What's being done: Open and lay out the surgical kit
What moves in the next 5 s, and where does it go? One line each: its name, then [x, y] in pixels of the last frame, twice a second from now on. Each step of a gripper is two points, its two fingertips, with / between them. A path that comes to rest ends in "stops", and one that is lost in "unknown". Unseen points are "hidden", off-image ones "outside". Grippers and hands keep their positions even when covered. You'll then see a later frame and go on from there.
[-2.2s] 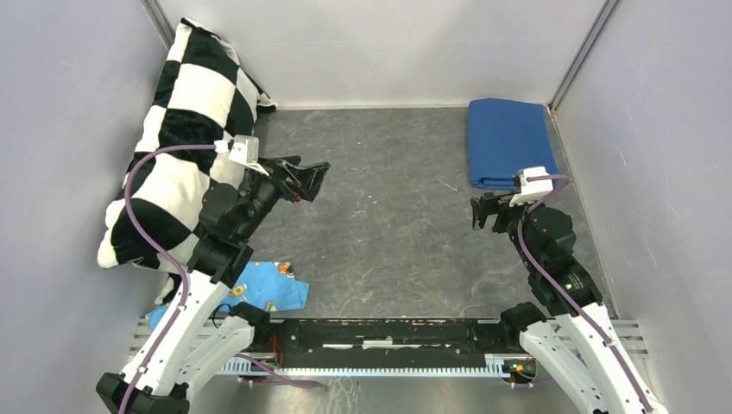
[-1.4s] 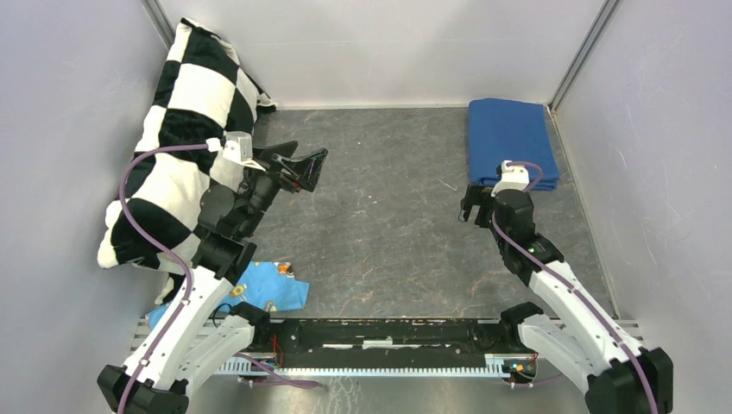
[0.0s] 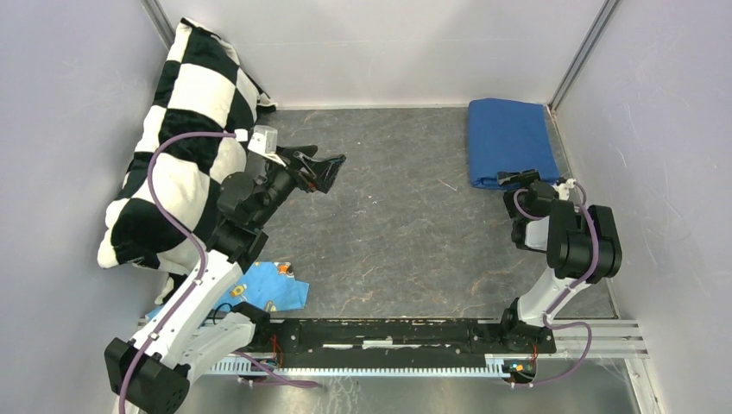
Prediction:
blue surgical wrap: [511, 143] [511, 143] [511, 143] [511, 142] [506, 143] [495, 150] [476, 177] [467, 190] stops
robot's right gripper: [500, 173]/[507, 192] [502, 179]/[505, 191] [501, 180]/[502, 185] [499, 178]/[501, 183] [496, 177]/[496, 177] [476, 184]/[476, 184] [458, 228]/[458, 228] [470, 229]/[493, 235] [497, 218]/[515, 227] [505, 206]/[522, 216] [505, 204]/[522, 215]

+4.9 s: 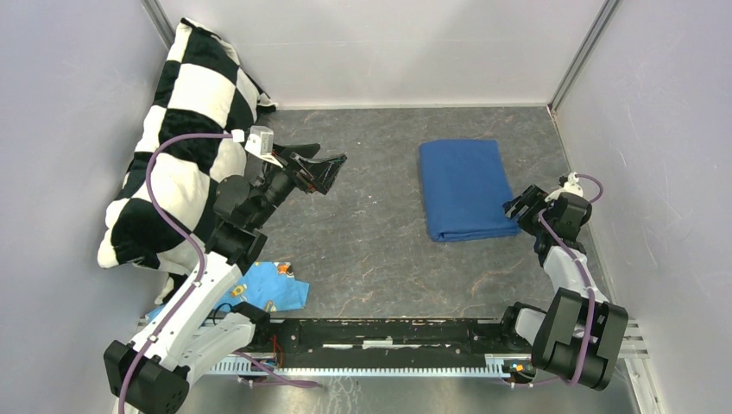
blue surgical wrap: [467, 190] [467, 190] [467, 190] [467, 190] [465, 190] [455, 191] [433, 193] [424, 194] stops
robot's left gripper: [320, 144]/[344, 154] [320, 144]/[344, 154] [320, 144]/[344, 154] [320, 145]/[344, 155] [320, 145]/[344, 155] [316, 144]/[341, 153] [310, 143]/[335, 150] [315, 145]/[341, 151] [350, 171]/[367, 169] [359, 206]/[372, 202] [359, 214]/[371, 207]
robot's right gripper: [505, 204]/[523, 216] [501, 206]/[518, 218] [500, 208]/[518, 221] [500, 209]/[515, 220] [502, 201]/[503, 201] [412, 193]/[412, 192] [378, 213]/[399, 200] [434, 233]/[459, 218] [439, 230]/[460, 217] [444, 231]/[461, 220] [457, 216]/[458, 215]

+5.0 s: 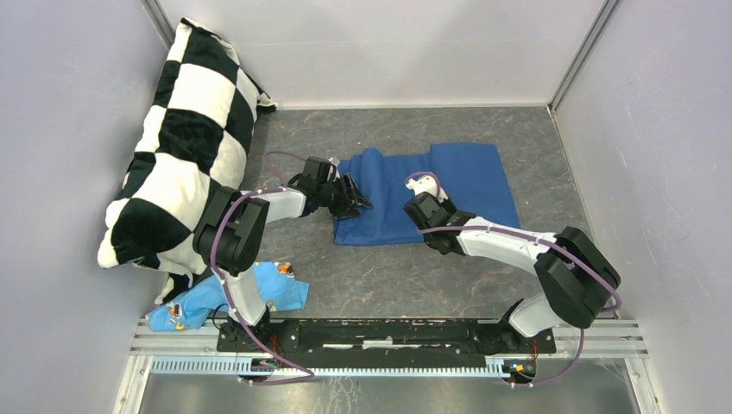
blue surgical wrap: [424, 194] [440, 194] [462, 193] [462, 193] [461, 193] [454, 183] [441, 167] stops
robot's left gripper: [359, 214]/[371, 206] [358, 213]/[369, 204] [337, 194]/[359, 184] [332, 195]/[354, 189] [337, 199]/[342, 198] [334, 185]/[334, 185] [320, 165]/[320, 165] [322, 161]/[322, 161] [301, 162]/[315, 156] [301, 133]/[324, 124] [287, 127]/[309, 116]
robot's right gripper: [459, 214]/[459, 214] [573, 198]/[575, 199] [526, 180]/[559, 188] [481, 209]/[511, 212] [488, 222]/[517, 228] [483, 214]/[510, 220] [472, 198]/[498, 202] [473, 191]/[499, 196] [475, 192]/[502, 197] [413, 147]/[440, 147] [350, 127]/[376, 130]

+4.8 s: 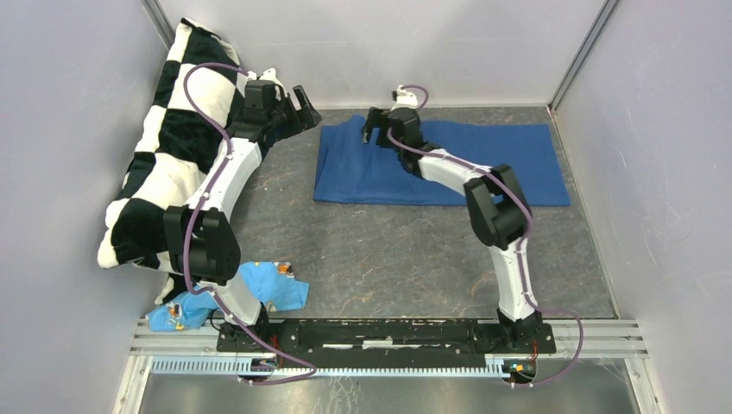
robot's left gripper: [295, 128]/[319, 118] [288, 129]/[308, 117] [291, 128]/[310, 117] [293, 128]/[312, 117] [309, 135]/[323, 123] [342, 150]/[355, 138] [362, 162]/[378, 157] [375, 165]/[375, 165] [381, 186]/[381, 186] [384, 194]/[384, 194] [383, 195]/[383, 195]
robot's right gripper: [365, 129]/[390, 131] [346, 130]/[371, 134] [352, 135]/[365, 137] [356, 134]/[356, 134] [361, 146]/[361, 146] [370, 172]/[370, 172] [372, 177]/[372, 177] [379, 183]/[399, 179] [449, 160]/[479, 166] [461, 121]/[484, 135] [462, 116]/[484, 131]

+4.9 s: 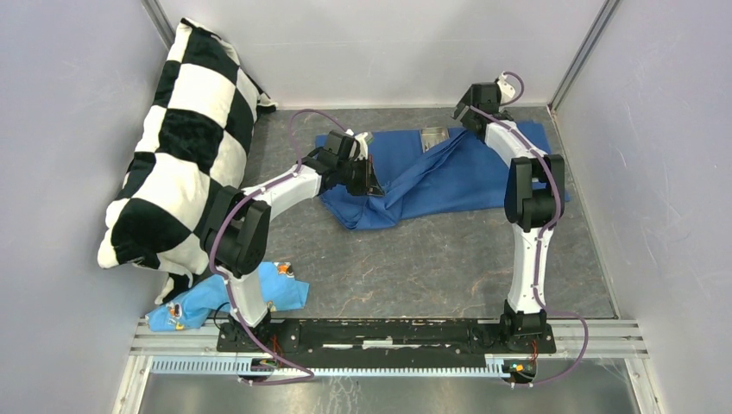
blue surgical wrap: [443, 172] [443, 172] [443, 172] [443, 175] [443, 190] [445, 223] stops
robot's left gripper: [383, 195]/[383, 195] [383, 195]/[383, 195] [380, 195]/[380, 195] [371, 200]/[371, 200] [351, 242]/[351, 242] [306, 226]/[330, 227] [349, 186]/[376, 181] [345, 169]/[368, 161] [333, 155]/[353, 144] [330, 139]/[349, 127] [358, 176]/[383, 171]
robot's right gripper: [461, 114]/[483, 130] [467, 118]/[486, 132] [482, 135]/[482, 135] [517, 184]/[517, 184] [522, 239]/[525, 242] [510, 221]/[534, 235] [473, 188]/[504, 190] [485, 152]/[513, 152] [501, 155]/[529, 155] [501, 143]/[529, 142] [445, 195]/[475, 189]

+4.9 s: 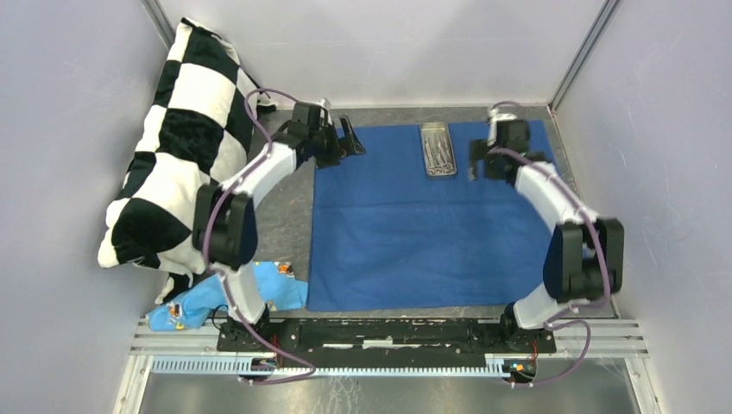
robot's left gripper: [341, 163]/[365, 154] [355, 237]/[379, 237] [346, 248]/[369, 246] [340, 260]/[365, 257] [341, 244]/[367, 241] [342, 257]/[367, 255] [343, 249]/[368, 247] [334, 259]/[359, 257] [338, 253]/[364, 250] [323, 260]/[350, 256] [364, 230]/[388, 227]
robot's right gripper: [474, 174]/[504, 172] [430, 263]/[457, 251] [437, 250]/[468, 242] [472, 241]/[503, 243] [468, 239]/[499, 243] [483, 245]/[513, 254] [507, 233]/[537, 247] [537, 250]/[560, 274] [511, 239]/[538, 255] [526, 239]/[552, 259] [462, 220]/[490, 221]

